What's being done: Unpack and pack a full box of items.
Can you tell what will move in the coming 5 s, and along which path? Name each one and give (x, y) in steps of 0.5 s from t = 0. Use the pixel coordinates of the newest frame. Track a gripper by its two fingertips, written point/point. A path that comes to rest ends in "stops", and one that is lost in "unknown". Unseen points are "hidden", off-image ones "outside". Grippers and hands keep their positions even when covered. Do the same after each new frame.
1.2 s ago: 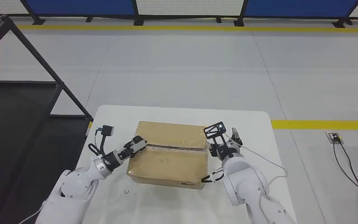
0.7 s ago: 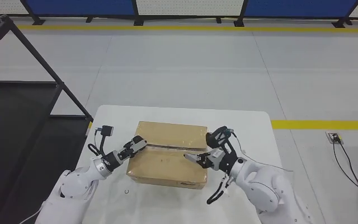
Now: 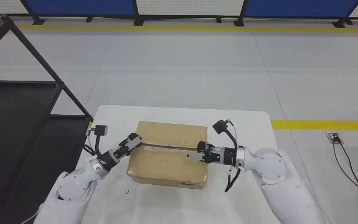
robot's left gripper: (139, 137)/(140, 139) (127, 136)/(124, 139) (119, 142)/(115, 147) (112, 144)/(107, 149) (105, 148)/(98, 153) (99, 151)/(90, 158) (98, 152)/(89, 159) (105, 149)/(96, 156) (114, 146)/(108, 152) (122, 145)/(118, 152) (124, 145)/(120, 152)
robot's right gripper: (188, 157)/(199, 147) (182, 153)/(194, 146) (178, 150)/(190, 145) (172, 141)/(183, 147) (154, 140)/(169, 146) (135, 143)/(154, 146) (131, 143)/(152, 146) (145, 144)/(163, 148) (169, 142)/(184, 147) (198, 142)/(208, 151) (205, 143)/(211, 154)

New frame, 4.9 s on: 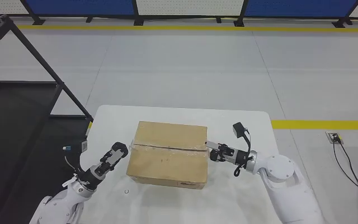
robot's left gripper: (124, 145)/(121, 152) (119, 145)/(115, 151) (111, 146)/(105, 152) (105, 148)/(98, 154) (100, 151)/(91, 157) (100, 152)/(92, 158) (102, 151)/(94, 157) (107, 149)/(100, 156) (110, 149)/(106, 156) (110, 150)/(105, 157) (108, 150)/(103, 155)
robot's right gripper: (206, 143)/(212, 154) (204, 135)/(211, 145) (186, 140)/(196, 147) (168, 136)/(181, 144) (148, 138)/(166, 144) (139, 145)/(157, 147) (157, 144)/(170, 148) (188, 147)/(198, 152) (206, 146)/(210, 154) (203, 145)/(208, 155) (230, 128)/(228, 136)

